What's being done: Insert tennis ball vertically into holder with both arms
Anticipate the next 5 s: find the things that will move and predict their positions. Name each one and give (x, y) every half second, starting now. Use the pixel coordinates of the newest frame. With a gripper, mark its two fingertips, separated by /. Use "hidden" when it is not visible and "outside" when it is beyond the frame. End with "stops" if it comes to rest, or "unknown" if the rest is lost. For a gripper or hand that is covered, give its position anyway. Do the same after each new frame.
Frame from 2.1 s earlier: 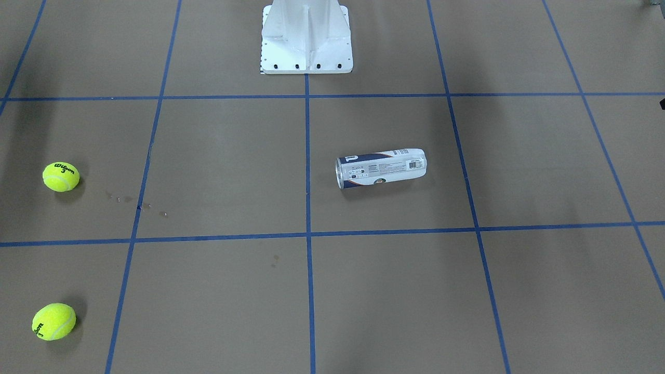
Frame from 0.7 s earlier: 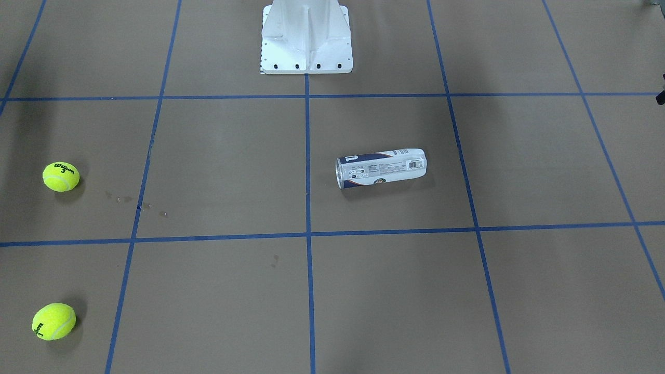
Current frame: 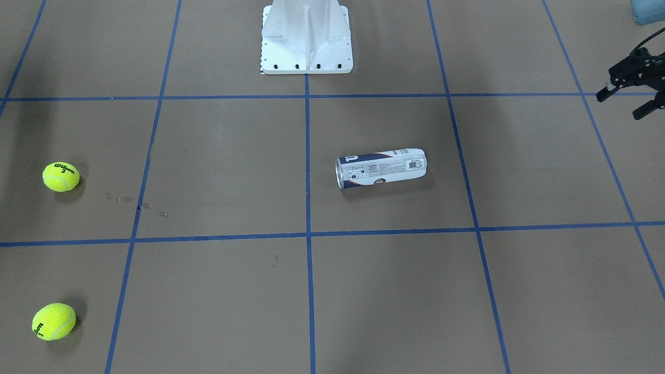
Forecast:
robot's left gripper: (635, 116)/(601, 100) (597, 124)/(565, 104) (555, 141)/(523, 117) (534, 137)/(503, 112) (478, 138)/(447, 107) (424, 146)/(402, 108) (379, 169)/(364, 134) (359, 182)/(346, 149) (346, 178)/(336, 147) (346, 180)/(338, 149) (345, 183)/(338, 153)

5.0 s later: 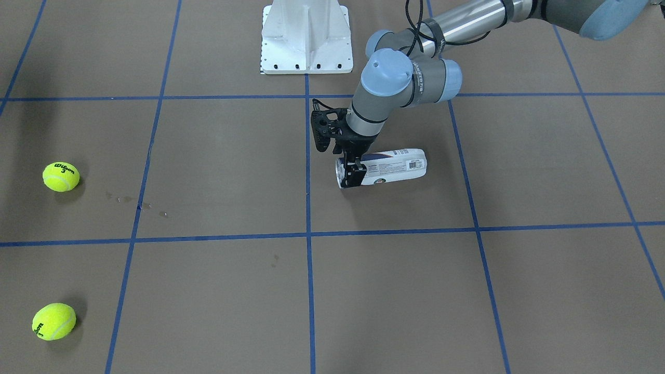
white tennis ball can: (381, 168) (381, 168) (379, 166) (371, 160) (364, 155) (339, 151) (312, 148) (294, 145) (292, 141) (292, 138) (293, 136)
robot's left gripper: (345, 183)/(338, 153) (344, 187)/(338, 157) (345, 189)/(338, 160) (342, 188)/(336, 163) (324, 175)/(319, 150) (296, 161)/(285, 133) (279, 163)/(263, 132) (278, 155)/(260, 119) (287, 154)/(270, 120) (287, 146)/(271, 113) (289, 133)/(274, 105)

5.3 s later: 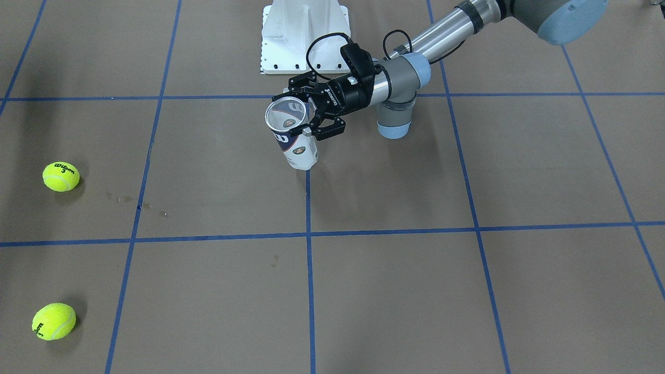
robot's left gripper: (292, 130)/(277, 103) (293, 128)/(278, 101) (291, 125)/(276, 97) (293, 125)/(277, 93) (302, 123)/(285, 91) (308, 121)/(291, 88) (312, 121)/(295, 88) (314, 122)/(297, 89) (312, 115)/(295, 81) (319, 118)/(301, 85) (318, 118)/(300, 85)
robot's right gripper: outside outside outside outside outside outside outside outside outside (1, 127)/outside (57, 144)/(20, 159)

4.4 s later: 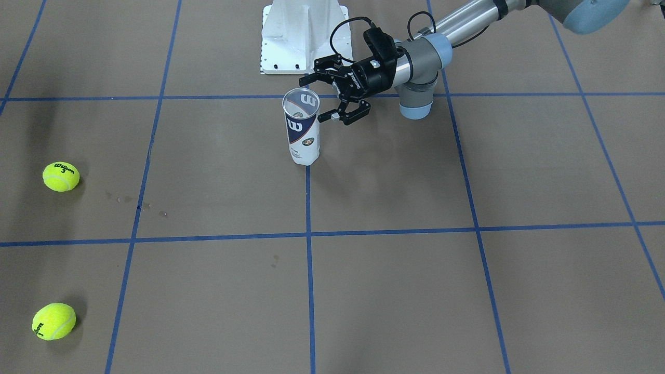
yellow tennis ball: (61, 177) (61, 177) (62, 176) (63, 176) (65, 175) (69, 173) (87, 170) (107, 164) (134, 156) (163, 147) (210, 130)
robot's right gripper: outside (51, 142)/(14, 157) (75, 153)/(37, 166) (84, 161)/(47, 173) (85, 168)/(58, 177) (88, 166)/(62, 175) (104, 164)/(79, 173) (125, 158)/(98, 167) (151, 152)/(124, 161) (190, 138)/(162, 146) (231, 123)/(203, 131)

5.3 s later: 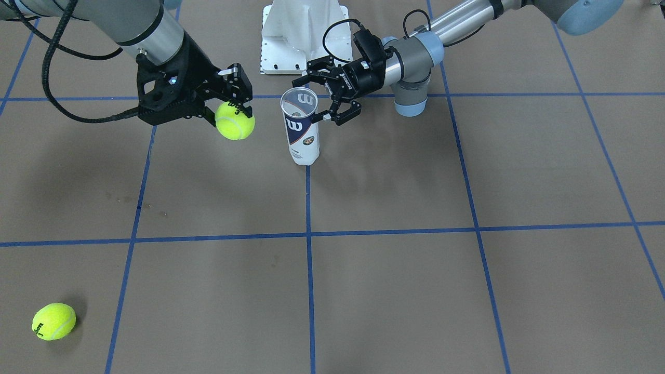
yellow tennis ball: (235, 121) (266, 108) (284, 99) (291, 94) (294, 92) (296, 90) hidden hidden hidden hidden hidden
robot's right gripper: (250, 114)/(222, 123) (285, 103)/(256, 111) (301, 91)/(273, 100) (306, 88)/(277, 96) (309, 85)/(281, 94) (310, 84)/(282, 93) (315, 80)/(275, 92) (270, 109)/(228, 117) (156, 188)/(109, 191) (100, 278)/(52, 277) (72, 309)/(22, 307)

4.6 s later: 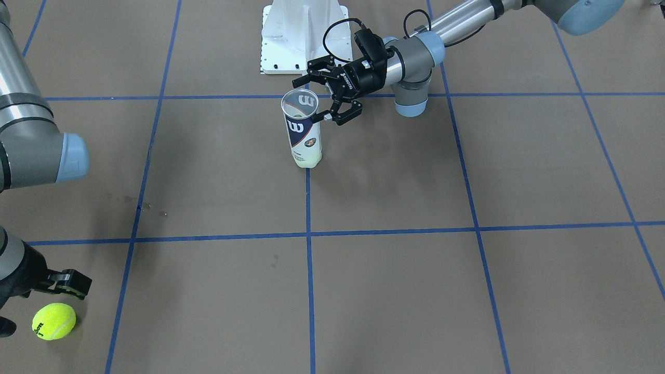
yellow tennis ball: (54, 321) (54, 321) (54, 321) (50, 321) (81, 291) (128, 242) (202, 162) (240, 128) (277, 95) (298, 87) (300, 97)
robot's right gripper: (94, 285)/(45, 284) (71, 311)/(22, 309) (87, 315)/(41, 311) (84, 312)/(42, 308) (92, 309)/(59, 306) (158, 238)/(125, 233) (231, 151)/(201, 147) (283, 96)/(254, 96) (304, 83)/(276, 84) (317, 84)/(287, 85) (320, 89)/(290, 89)

